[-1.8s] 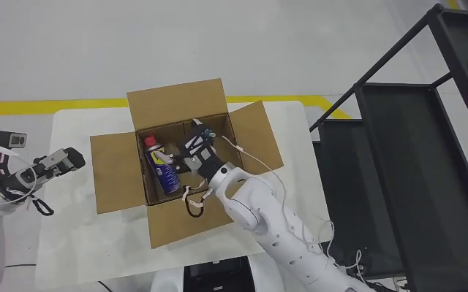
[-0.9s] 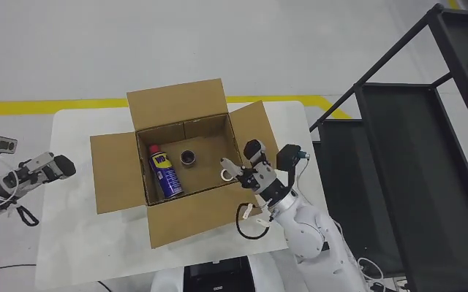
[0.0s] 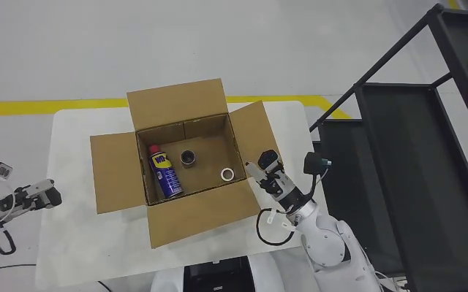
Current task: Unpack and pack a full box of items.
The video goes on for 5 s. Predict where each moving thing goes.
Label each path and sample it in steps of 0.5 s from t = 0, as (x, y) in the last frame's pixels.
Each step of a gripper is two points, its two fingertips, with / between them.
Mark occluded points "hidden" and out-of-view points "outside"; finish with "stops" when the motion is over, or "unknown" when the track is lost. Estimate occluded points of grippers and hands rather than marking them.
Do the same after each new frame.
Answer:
cardboard box: (187, 161) (187, 161) (187, 161) (187, 161) (188, 161) (182, 170) (178, 174) stops
blue WD-40 spray can: (165, 172) (165, 172) (165, 172) (165, 172) (165, 172) (163, 179) (159, 182) (156, 184) stops
short metal cylinder: (188, 158) (188, 158) (188, 158) (188, 158) (188, 158) (182, 166) (179, 170) stops
white tape roll: (227, 174) (227, 174) (227, 174) (227, 174) (227, 174) (222, 182) (219, 187) (216, 191) (216, 191) (216, 191) hidden
robot's left gripper: (64, 191)/(50, 182) (64, 191)/(50, 182) (85, 209)/(76, 201) (110, 203)/(103, 201) (114, 199)/(113, 198) (106, 209)/(106, 209) (98, 216)/(98, 216) (92, 211)/(90, 209) (92, 204)/(87, 201) (103, 196)/(77, 192) (127, 196)/(104, 195)
robot's right gripper: (246, 167)/(264, 154) (246, 167)/(264, 154) (246, 167)/(264, 154) (246, 167)/(264, 154) (246, 167)/(264, 154) (246, 167)/(264, 154) (246, 167)/(264, 154) (274, 157)/(282, 154) (254, 168)/(263, 167) (230, 174)/(236, 170) (212, 188)/(223, 183)

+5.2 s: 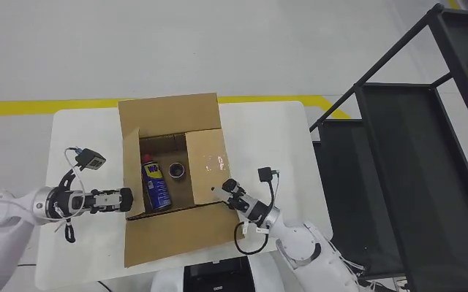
robot's left gripper: (137, 199)/(118, 199) (137, 199)/(119, 199) (145, 195)/(135, 196) (162, 198)/(165, 198) (159, 198)/(165, 197) (157, 185)/(155, 183) (127, 173)/(111, 171) (110, 192)/(91, 189) (113, 194)/(97, 191) (111, 194)/(96, 190) (110, 188)/(92, 187)
robot's right gripper: (213, 190)/(225, 185) (215, 189)/(226, 183) (196, 186)/(211, 180) (179, 185)/(198, 181) (177, 186)/(198, 182) (177, 187)/(195, 181) (186, 196)/(197, 186) (232, 188)/(238, 188) (227, 215)/(236, 218) (206, 225)/(207, 221) (191, 195)/(204, 193)

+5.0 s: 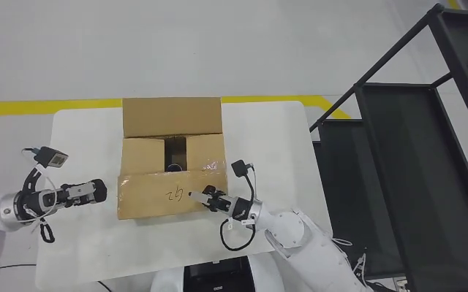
robot's left gripper: (110, 188)/(92, 187) (108, 153)/(91, 148) (119, 124)/(111, 116) (127, 115)/(124, 103) (133, 106)/(119, 100) (144, 154)/(130, 154) (146, 167)/(136, 163) (141, 167)/(132, 161) (135, 169)/(128, 162) stops
robot's right gripper: (191, 195)/(204, 193) (190, 196)/(203, 195) (189, 196)/(200, 195) (187, 198)/(199, 195) (184, 203)/(196, 201) (180, 204)/(194, 200) (188, 176)/(203, 174) (183, 167)/(200, 169) (188, 164)/(202, 166) (244, 169)/(261, 175) (245, 178)/(269, 182)

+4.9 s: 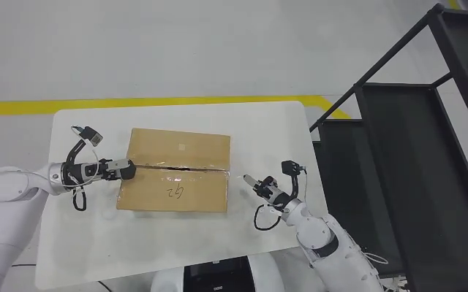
robot's right gripper: (243, 177)/(265, 181) (241, 172)/(265, 175) (236, 172)/(254, 172) (232, 167)/(246, 167) (231, 169)/(245, 170) (236, 156)/(260, 158) (237, 170)/(261, 167) (238, 171)/(254, 168) (236, 171)/(248, 169) (241, 170)/(242, 170) (248, 162)/(249, 162)

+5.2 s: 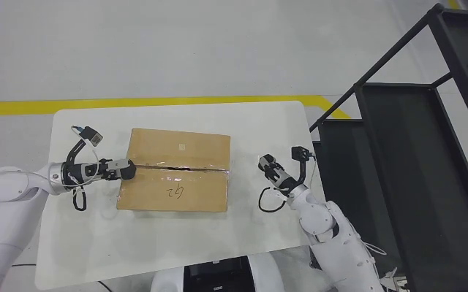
cardboard box: (174, 171) (174, 171) (174, 171) (173, 183) (175, 187) stops
robot's left gripper: (135, 169)/(128, 162) (135, 169)/(128, 162) (135, 169)/(128, 162) (135, 169)/(128, 162) (139, 169)/(137, 162) (146, 167)/(149, 160) (147, 169)/(150, 161) stops
robot's right gripper: (259, 158)/(260, 158) (268, 152)/(268, 152) (253, 160)/(253, 160) (193, 166)/(193, 166) (182, 162)/(182, 162) (222, 166)/(222, 166) (252, 158)/(252, 158) (281, 158)/(280, 158) (299, 157)/(299, 157) (249, 176)/(249, 176) (229, 187)/(232, 185)

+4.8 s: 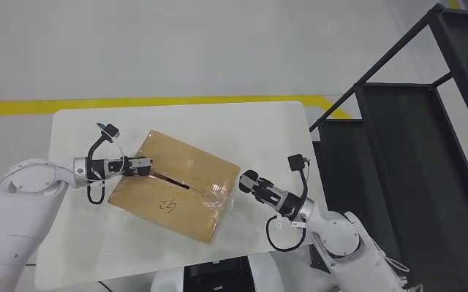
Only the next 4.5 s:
robot's left gripper: (147, 169)/(151, 163) (148, 170)/(153, 166) (146, 170)/(151, 165) (148, 165)/(151, 162) (147, 164)/(150, 162) (146, 163)/(149, 162) (145, 162)/(149, 162) (150, 167)/(157, 165) (153, 167)/(161, 165) (153, 167)/(162, 165)
robot's right gripper: (239, 177)/(239, 177) (212, 208)/(229, 196) (201, 231)/(226, 213) (202, 224)/(227, 212) (201, 230)/(225, 217) (204, 226)/(218, 220) (210, 216)/(210, 216) (214, 196)/(214, 196) (199, 206)/(199, 206) (198, 202)/(198, 201)

